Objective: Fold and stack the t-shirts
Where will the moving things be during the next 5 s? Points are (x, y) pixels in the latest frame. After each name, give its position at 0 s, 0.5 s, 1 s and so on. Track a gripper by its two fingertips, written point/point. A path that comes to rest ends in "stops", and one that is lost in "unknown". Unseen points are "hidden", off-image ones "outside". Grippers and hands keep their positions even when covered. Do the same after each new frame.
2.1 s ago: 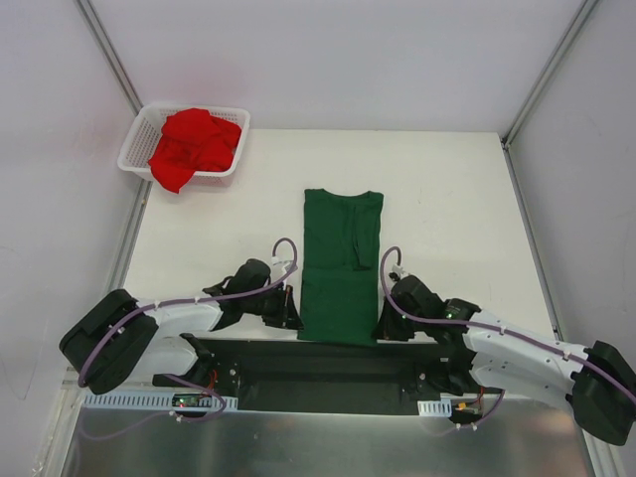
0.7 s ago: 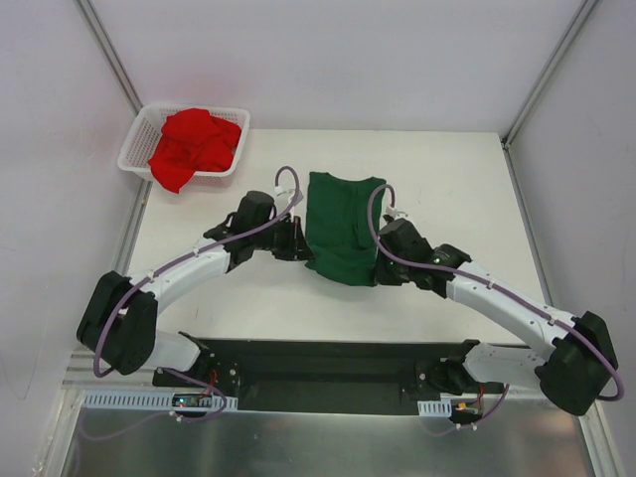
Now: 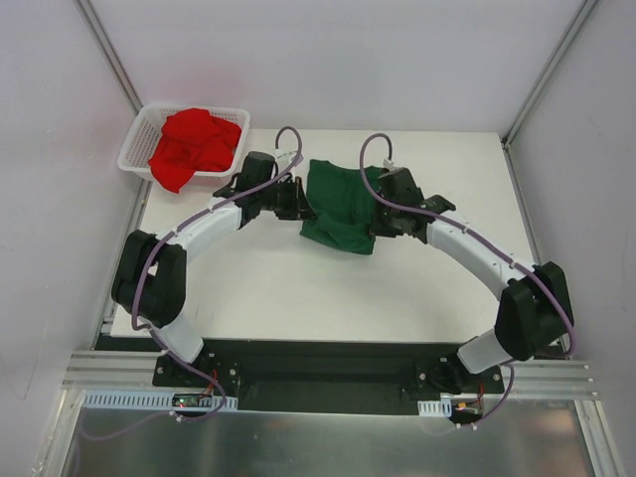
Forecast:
green t-shirt: (341, 207) (340, 195) (340, 189) (340, 183) (340, 179) (340, 180) (340, 180) (340, 183) (340, 190) (341, 234) (344, 280)
robot's left gripper: (316, 216)/(316, 216) (318, 188)/(319, 188) (313, 185)/(313, 184) (314, 164)/(314, 164) (307, 166)/(327, 163) (296, 173)/(318, 170) (286, 196)/(309, 193) (284, 192)/(308, 190) stops
robot's right gripper: (371, 231)/(371, 231) (371, 199)/(371, 199) (370, 192)/(370, 192) (374, 175)/(374, 175) (367, 174)/(382, 177) (374, 185)/(374, 185) (344, 180)/(344, 180) (340, 184)/(340, 184) (344, 207)/(344, 207) (341, 259)/(341, 259) (349, 288)/(360, 285)

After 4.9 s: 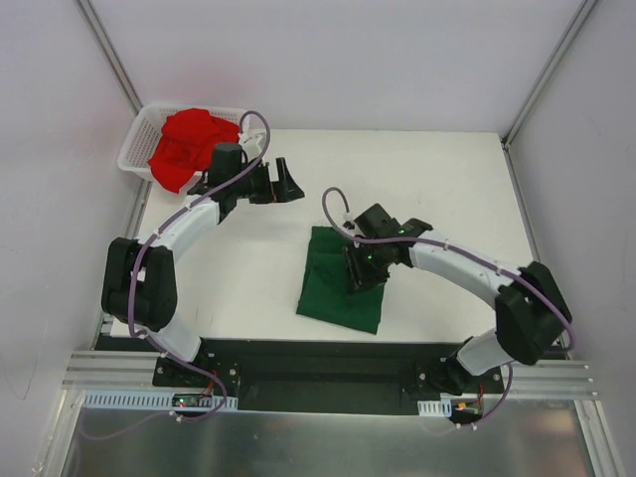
robot's left gripper: (280, 194)/(304, 193) (289, 193)/(306, 193) (320, 236)/(332, 240) (323, 265)/(332, 269) (304, 244)/(320, 248) (309, 249)/(321, 252) (317, 250)/(327, 252) (319, 252)/(327, 255) (323, 253)/(323, 253) (326, 246)/(326, 246) (329, 239)/(330, 239)
robot's right gripper: (349, 292)/(359, 290) (368, 265)/(384, 263) (381, 259)/(396, 260) (376, 255)/(391, 256) (375, 255)/(390, 256) (374, 259)/(389, 260) (376, 264)/(390, 266) (379, 265)/(385, 266) (381, 265)/(381, 266) (384, 257)/(384, 257) (385, 255)/(386, 255)

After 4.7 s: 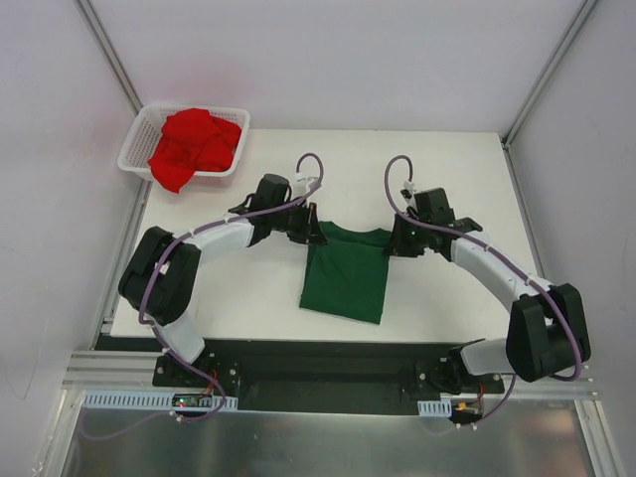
robot's left gripper: (328, 241)/(328, 241) (326, 238)/(328, 239) (307, 221)/(329, 225) (310, 224)/(313, 224) (310, 230)/(312, 231) (313, 233)/(315, 233) (325, 235)/(326, 235) (335, 246)/(335, 245) (331, 252)/(332, 251) (322, 217)/(334, 220) (301, 227)/(320, 231)
robot's right gripper: (385, 252)/(386, 252) (380, 256)/(389, 258) (388, 242)/(401, 243) (379, 270)/(379, 270) (363, 251)/(363, 251) (358, 251)/(358, 251) (367, 234)/(367, 234) (372, 246)/(372, 246) (374, 248)/(374, 248) (377, 250)/(377, 250) (349, 271)/(349, 271)

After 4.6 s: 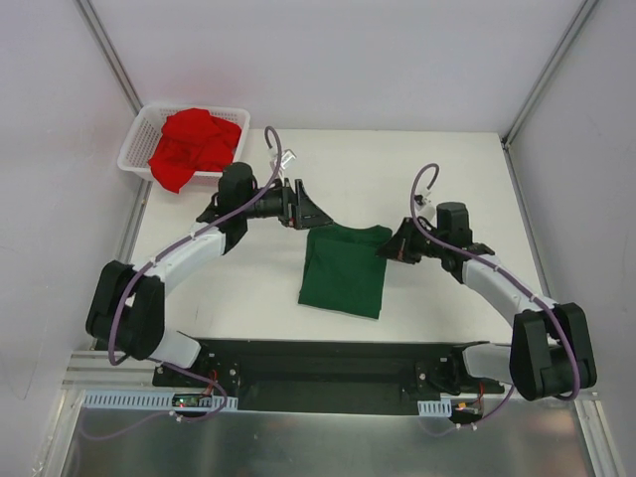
green t-shirt: (345, 268) (345, 268) (345, 268) (345, 268) (345, 268) (345, 268) (365, 252) (388, 233) (409, 211) (422, 190) (433, 175)
robot's left gripper: (321, 214)/(333, 219) (298, 226)/(318, 231) (257, 221)/(285, 221) (227, 225)/(259, 218) (212, 221)/(245, 213) (209, 222)/(242, 213) stops
robot's right gripper: (375, 253)/(375, 253) (345, 272)/(345, 272) (326, 285)/(326, 285) (322, 303)/(322, 303) (306, 313)/(306, 313) (301, 309)/(301, 309) (316, 300)/(316, 300) (356, 270)/(356, 270) (393, 248)/(393, 248) (404, 232)/(404, 232) (432, 210)/(432, 210)

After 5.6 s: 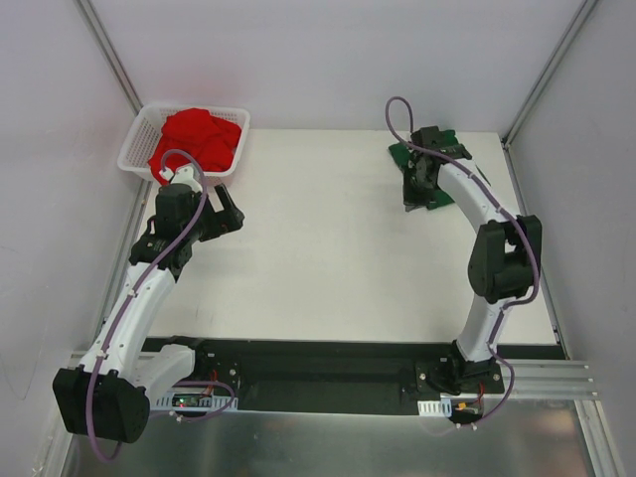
green t-shirt: (439, 169) (439, 169) (439, 169) (439, 169) (440, 169) (444, 168) (454, 167) (462, 165) stops
robot's right gripper: (409, 209)/(409, 209) (390, 188)/(390, 188) (393, 173)/(393, 173) (400, 181)/(400, 181) (409, 191)/(409, 191) (424, 192)/(424, 192) (445, 193)/(445, 193) (451, 198)/(451, 198) (421, 171)/(421, 171) (398, 197)/(422, 198) (398, 206)/(433, 207)

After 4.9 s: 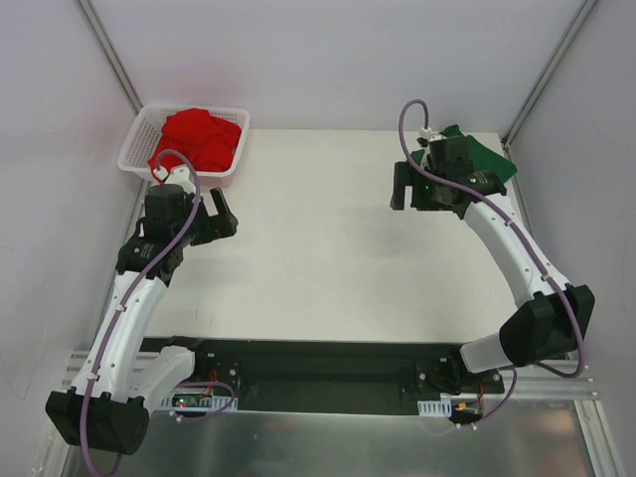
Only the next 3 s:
robot's right gripper: (394, 204)/(427, 204) (414, 215)/(451, 220) (421, 235)/(455, 242) (422, 235)/(456, 242) (422, 237)/(456, 244) (426, 240)/(461, 248) unknown

